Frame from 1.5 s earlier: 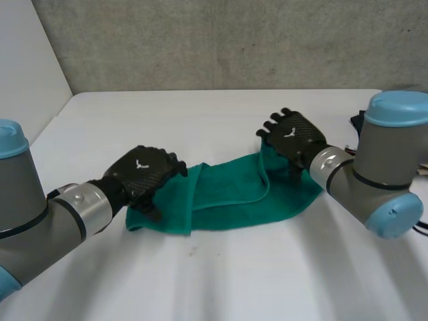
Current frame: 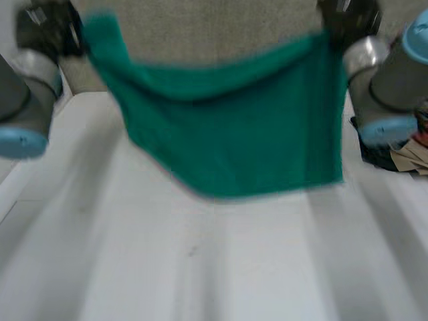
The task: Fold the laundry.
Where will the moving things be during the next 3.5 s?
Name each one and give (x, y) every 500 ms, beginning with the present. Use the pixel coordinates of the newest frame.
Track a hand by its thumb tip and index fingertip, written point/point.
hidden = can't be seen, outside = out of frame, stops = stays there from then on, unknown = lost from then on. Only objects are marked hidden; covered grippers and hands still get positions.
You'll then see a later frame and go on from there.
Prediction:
green towel: (226, 116) (191, 144) (195, 167) (198, 167) (206, 177) (228, 210) (214, 101) (212, 102)
left black-gloved robot hand: (82, 52)/(87, 41) (92, 162)/(98, 155) (102, 208)/(124, 157) (123, 201)/(154, 170) (116, 205)/(135, 185) (75, 246)/(95, 218) (49, 70)/(58, 57) (84, 108)/(90, 96)
right black-gloved robot hand: (332, 45)/(325, 29) (309, 138)/(300, 120) (311, 185)/(292, 155) (320, 193)/(301, 165) (340, 201)/(321, 174) (389, 239)/(364, 209) (389, 72)/(380, 54) (351, 94)/(343, 79)

